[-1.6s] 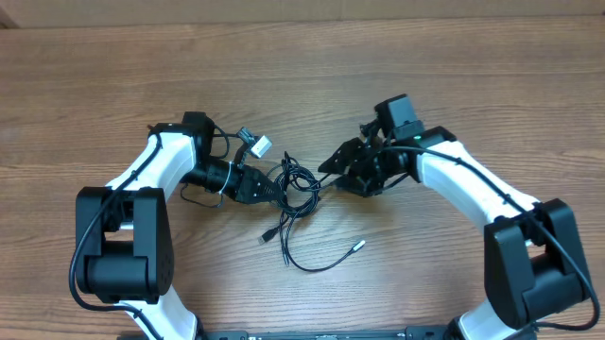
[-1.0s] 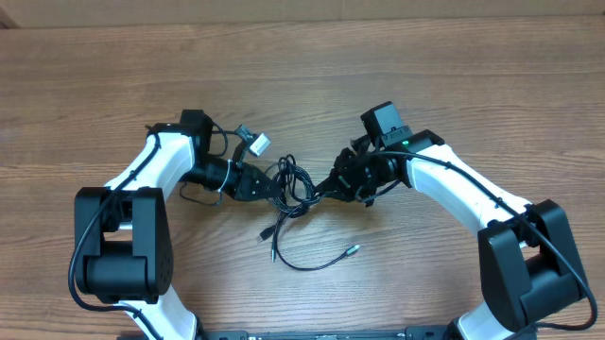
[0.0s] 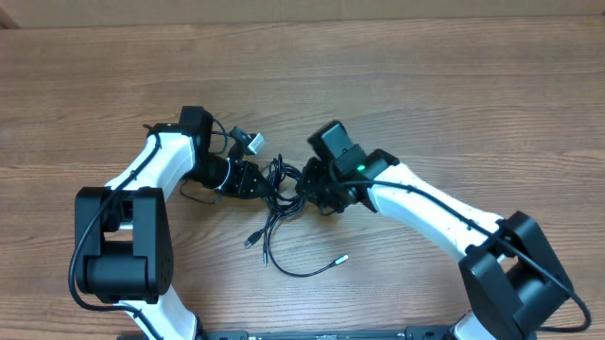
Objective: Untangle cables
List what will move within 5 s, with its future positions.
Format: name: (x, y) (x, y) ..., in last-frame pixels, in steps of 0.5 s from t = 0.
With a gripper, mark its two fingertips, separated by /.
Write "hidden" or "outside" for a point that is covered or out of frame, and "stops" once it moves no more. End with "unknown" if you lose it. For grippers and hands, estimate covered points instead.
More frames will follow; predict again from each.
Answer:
robot's right gripper: (307, 202)/(307, 202) (306, 186)/(306, 186) (296, 176)/(313, 175) (349, 162)/(353, 163) (322, 193)/(322, 193) (327, 199)/(327, 199) (323, 208)/(323, 208) (327, 216)/(327, 216) (319, 209)/(319, 209) (322, 222)/(322, 222) (318, 223)/(318, 223)

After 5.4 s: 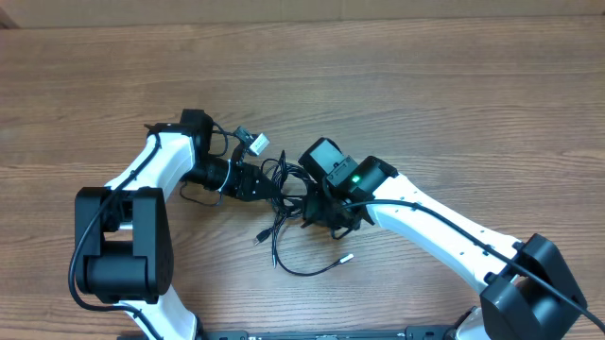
robot's right gripper: (324, 227)/(324, 227) (322, 222)/(322, 222) (324, 221)/(324, 221) (303, 217)/(303, 217) (331, 205)/(331, 205) (316, 210)/(316, 210) (322, 209)/(322, 209) (302, 209)/(302, 209) (309, 219)/(309, 219) (303, 201)/(303, 201) (310, 215)/(310, 215)

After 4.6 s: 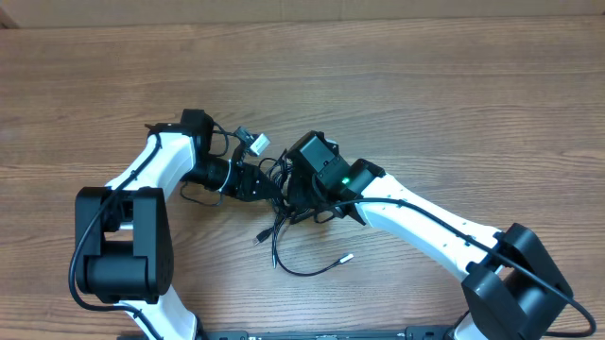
tangled black cable bundle: (291, 203) (291, 203) (291, 203) (291, 203) (291, 203) (293, 202) (297, 200) (305, 204) (315, 211) (321, 217) (324, 213)
robot's left gripper: (279, 193)/(279, 193) (279, 193)/(279, 193) (279, 193)/(279, 193) (279, 193)/(279, 193) (279, 193)/(279, 193) (280, 192)/(280, 192) (284, 193)/(286, 194) (275, 189)/(284, 191) (276, 185)/(288, 170) (286, 193)/(306, 156) (309, 163)/(309, 163)
robot's right gripper: (305, 201)/(305, 201) (310, 217)/(310, 217) (299, 207)/(299, 207) (308, 208)/(308, 208) (301, 195)/(302, 196) (314, 204)/(343, 211) (319, 203)/(319, 203) (333, 208)/(333, 208) (349, 210)/(349, 210) stops

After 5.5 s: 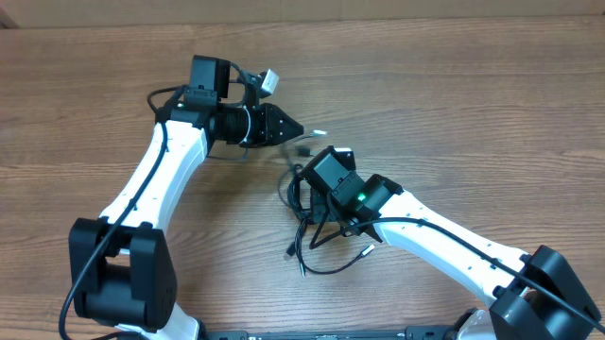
tangled black cable bundle: (307, 204) (305, 206) (304, 208) (304, 204) (302, 194) (319, 213) (319, 214) (320, 214) (313, 206) (297, 183) (299, 183)
robot's left gripper: (297, 131)/(301, 130) (245, 164)/(285, 153) (279, 164)/(301, 155) (297, 176)/(297, 176) (297, 144)/(297, 144) (264, 147)/(267, 146) (275, 206)/(301, 199) (283, 194)/(305, 190) (287, 203)/(302, 198) (275, 181)/(278, 180) (269, 184)/(286, 179)
robot's right gripper: (335, 209)/(335, 209) (329, 212)/(329, 212) (329, 213)/(329, 213) (333, 218)/(333, 218) (337, 220)/(337, 220) (343, 225)/(343, 225) (322, 225)/(347, 219) (341, 225)/(365, 226) (328, 216)/(328, 216) (314, 190)/(314, 190) (316, 188)/(316, 188)

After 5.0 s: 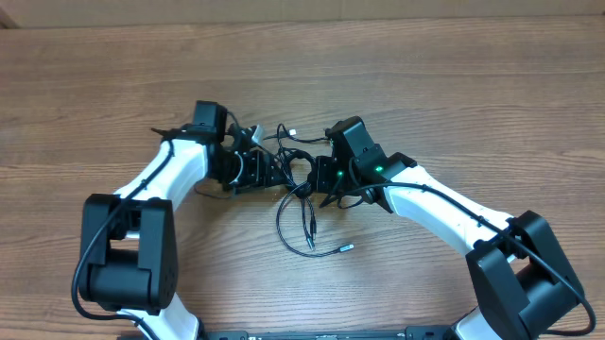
robot's left gripper: (269, 184)/(286, 179) (281, 181)/(293, 177) (283, 176)/(283, 176) (261, 159)/(261, 159) (244, 164)/(249, 159) (254, 188)/(271, 175) (284, 198)/(285, 198) (243, 183)/(250, 181) (258, 181)/(271, 179) (264, 208)/(264, 208) (233, 182)/(233, 182)
robot's right gripper: (316, 188)/(316, 188) (317, 188)/(317, 188) (318, 189)/(318, 189) (324, 193)/(324, 193) (327, 198)/(327, 198) stops

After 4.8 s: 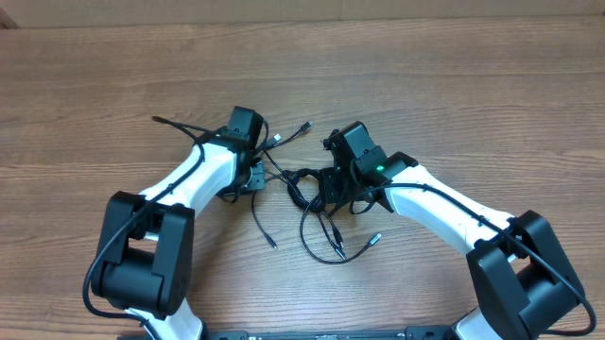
tangled black cable bundle: (303, 194) (303, 194) (303, 194) (303, 194) (303, 194) (303, 194) (303, 191) (301, 188) (292, 187) (285, 185) (290, 186)
robot's left gripper: (242, 185)/(243, 185) (240, 198)/(261, 191) (254, 239)/(261, 236) (213, 225)/(213, 225) (235, 231)/(259, 227) (245, 240)/(264, 237) (246, 218)/(247, 218) (221, 149)/(225, 148) (228, 143)/(262, 134) (239, 163)/(272, 152) (268, 183)/(285, 176)
robot's right gripper: (329, 197)/(329, 197) (329, 198)/(329, 198) (329, 198)/(329, 198) (329, 198)/(329, 198) (329, 198)/(329, 198) (329, 198)/(329, 198) (329, 198)/(329, 198) (329, 198)/(329, 198) (311, 194)/(311, 194) (312, 181)/(312, 181) (313, 186)/(313, 186)

